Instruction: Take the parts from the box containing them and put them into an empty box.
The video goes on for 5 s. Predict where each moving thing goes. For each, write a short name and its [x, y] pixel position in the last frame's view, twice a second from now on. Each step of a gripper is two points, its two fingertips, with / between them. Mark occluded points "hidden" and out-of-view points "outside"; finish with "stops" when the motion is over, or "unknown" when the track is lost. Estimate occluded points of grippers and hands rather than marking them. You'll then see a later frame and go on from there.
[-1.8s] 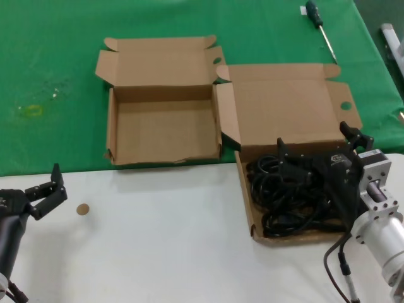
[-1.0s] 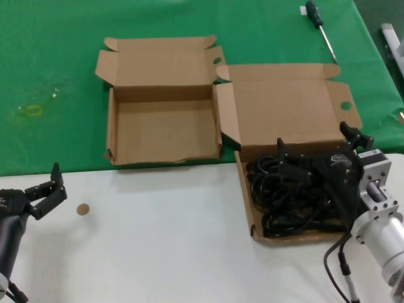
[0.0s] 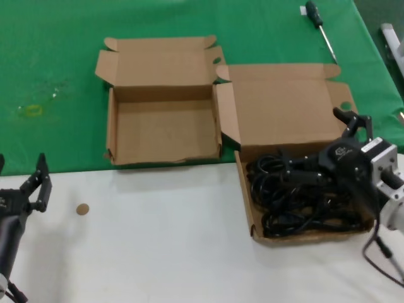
bundled black power cord: [289, 180] [289, 180] [289, 180] [289, 180] [288, 179] [288, 178] [258, 162] [222, 142] [185, 123] [163, 115] [153, 110]
robot's left gripper: [3, 161]/[43, 158] [15, 158]/[33, 157] [21, 157]/[28, 156] stops
robot's right gripper: [283, 149]/[336, 112] [291, 182]/[310, 117] [321, 208]/[306, 142] [319, 194]/[300, 137] [310, 188]/[291, 140] [305, 184]/[294, 157] [308, 179]/[303, 166] [272, 152]/[269, 140] [204, 130]/[202, 118] [158, 123]/[157, 112] [162, 116]/[161, 105]

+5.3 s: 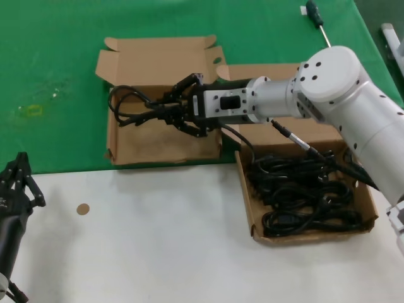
bundled black power cord: [155, 108] [157, 127] stops
robot's left gripper: [22, 157]/[27, 156] [22, 157]/[27, 156] [22, 157]/[27, 156] [21, 157]/[27, 156] [15, 158]/[33, 157] [1, 162]/[45, 159] outside/[53, 162] outside/[57, 165] stops
robot's right gripper: [164, 115]/[163, 103] [169, 119]/[166, 97] [177, 123]/[174, 78] [180, 126]/[178, 69] [177, 132]/[189, 72] [185, 133]/[214, 79] [207, 134]/[250, 91] [242, 137]/[295, 108] [281, 143]/[341, 127] stops

